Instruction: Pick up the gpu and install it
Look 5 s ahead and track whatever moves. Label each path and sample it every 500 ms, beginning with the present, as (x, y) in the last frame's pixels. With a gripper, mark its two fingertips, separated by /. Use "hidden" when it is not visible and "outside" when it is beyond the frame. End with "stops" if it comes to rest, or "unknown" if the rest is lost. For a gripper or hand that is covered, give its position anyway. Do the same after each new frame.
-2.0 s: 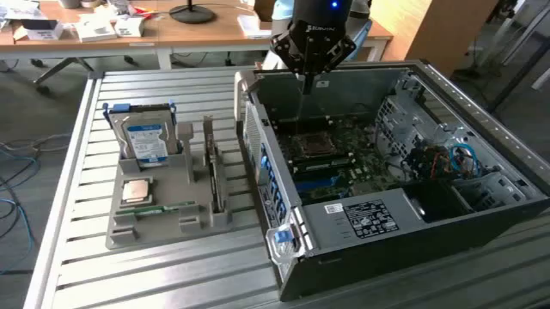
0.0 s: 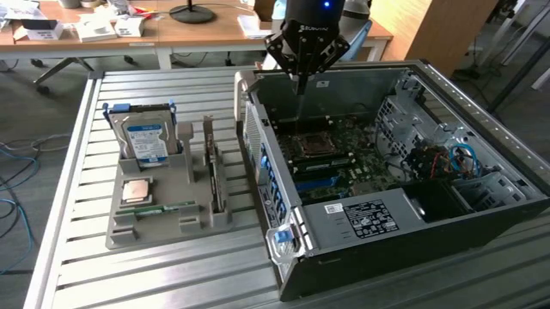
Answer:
gripper: (298, 89)/(298, 89) (295, 89)/(295, 89) (292, 89)/(291, 89) (288, 89)/(288, 89) (284, 90)/(283, 90) (279, 90)/(279, 90) (273, 90)/(273, 90) (266, 90)/(266, 90) (260, 90)/(260, 90) (254, 89)/(254, 89) (249, 89)/(249, 89)

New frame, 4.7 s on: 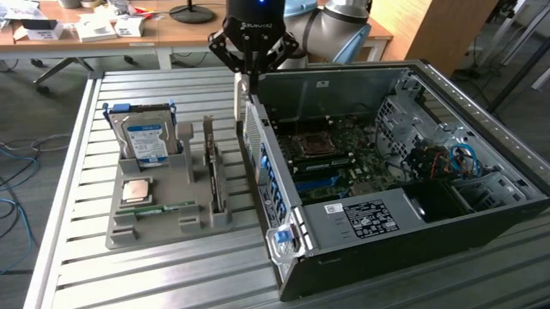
gripper: (252, 89)/(252, 89) (247, 89)/(246, 89) (241, 88)/(240, 88) (235, 88)/(234, 88) (229, 88)/(228, 88) (223, 88)/(223, 88) (218, 88)/(217, 88) (213, 88)/(212, 88) stops

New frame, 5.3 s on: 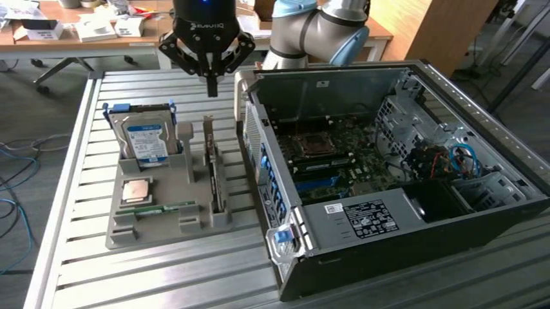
gripper: (212, 92)/(212, 92) (212, 93)/(212, 93) (212, 95)/(212, 95) (213, 96)/(212, 96) (213, 98)/(213, 98) (212, 100)/(212, 100) (210, 102)/(209, 102) stops

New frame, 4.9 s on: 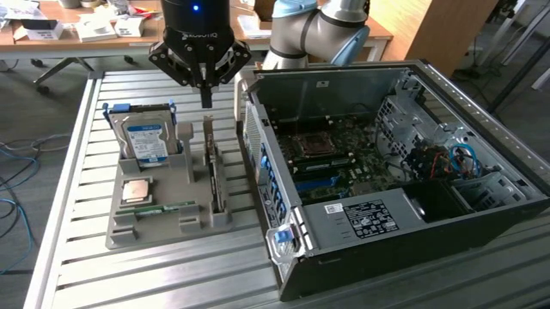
gripper: (207, 103)/(206, 103) (208, 103)/(205, 103) (215, 103)/(198, 104) (219, 102)/(194, 103) (219, 102)/(194, 103) (219, 103)/(194, 105) (219, 107)/(194, 108) (219, 110)/(195, 111) (219, 113)/(195, 115) (220, 116)/(196, 117) (220, 119)/(196, 120)

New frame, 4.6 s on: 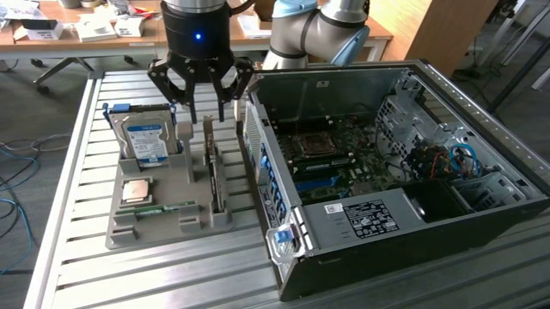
gripper: (220, 116)/(196, 118) (220, 119)/(196, 121) (220, 122)/(196, 124) (220, 125)/(197, 127) (220, 129)/(197, 131) (220, 133)/(198, 135) (221, 136)/(198, 138) (221, 140)/(199, 141) stops

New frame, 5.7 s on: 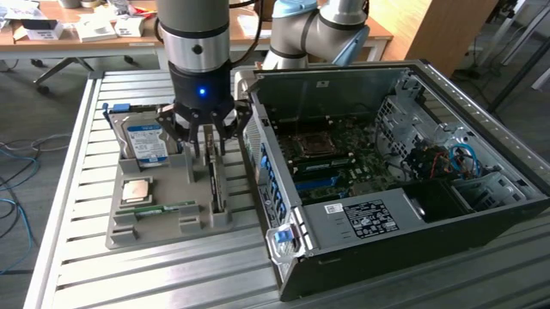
gripper: (221, 149)/(199, 151) (222, 152)/(199, 154) (222, 156)/(200, 158) (222, 159)/(200, 161) (222, 162)/(201, 164) (222, 163)/(201, 166) (222, 164)/(201, 166) (223, 164)/(202, 166) (223, 166)/(202, 168) (223, 169)/(202, 171) (223, 171)/(203, 174)

